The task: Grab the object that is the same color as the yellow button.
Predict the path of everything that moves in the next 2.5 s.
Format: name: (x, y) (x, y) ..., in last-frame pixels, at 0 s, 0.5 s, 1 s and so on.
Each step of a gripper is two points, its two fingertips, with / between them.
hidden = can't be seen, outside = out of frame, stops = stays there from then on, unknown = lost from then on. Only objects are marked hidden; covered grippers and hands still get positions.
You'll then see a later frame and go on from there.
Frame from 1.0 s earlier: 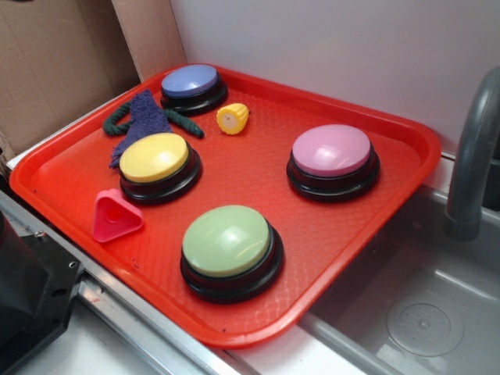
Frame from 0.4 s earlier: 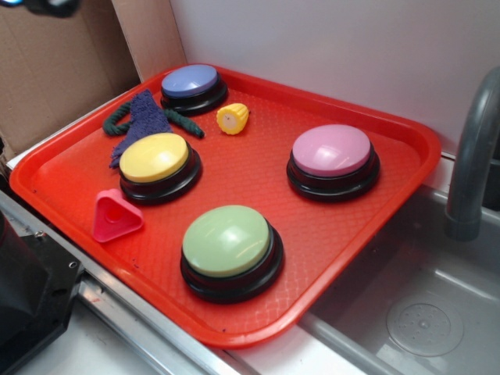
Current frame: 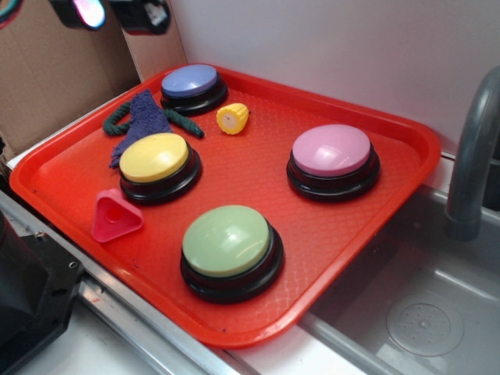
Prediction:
robot's right gripper: (95, 29)/(145, 31) (164, 72)/(218, 75) (192, 93)/(245, 98) (213, 117)/(262, 121) (218, 123)/(266, 127) (224, 127)/(260, 129)

